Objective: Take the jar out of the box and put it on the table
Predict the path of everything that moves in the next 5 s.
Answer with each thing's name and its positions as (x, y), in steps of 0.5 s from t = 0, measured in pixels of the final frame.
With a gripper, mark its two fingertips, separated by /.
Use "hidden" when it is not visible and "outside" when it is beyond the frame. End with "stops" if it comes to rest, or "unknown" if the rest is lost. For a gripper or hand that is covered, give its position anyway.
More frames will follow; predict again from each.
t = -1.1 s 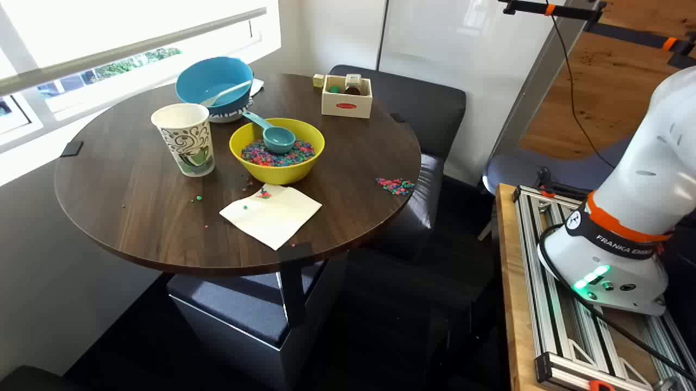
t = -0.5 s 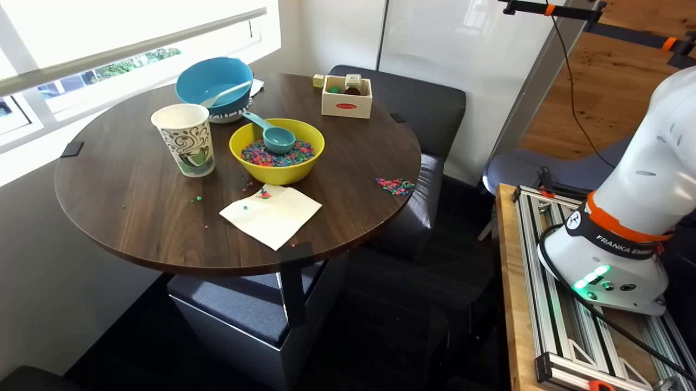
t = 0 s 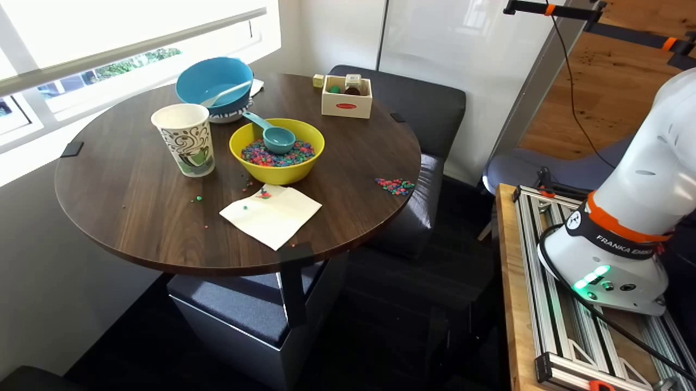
glass jar with brown lid: (352, 87) (352, 87) (352, 87) (352, 87) (352, 87) (352, 87) (352, 87) (354, 76) (356, 63) (353, 70) (339, 101)
gripper: outside (443, 4)/outside (434, 2)/outside (389, 24)/(353, 17) (384, 39)/(350, 38) (375, 63)/(342, 65) (363, 80)/(333, 85) (362, 88)/(347, 92) (360, 71)/(344, 73) (363, 70)/(347, 72) (344, 104)/(330, 109)

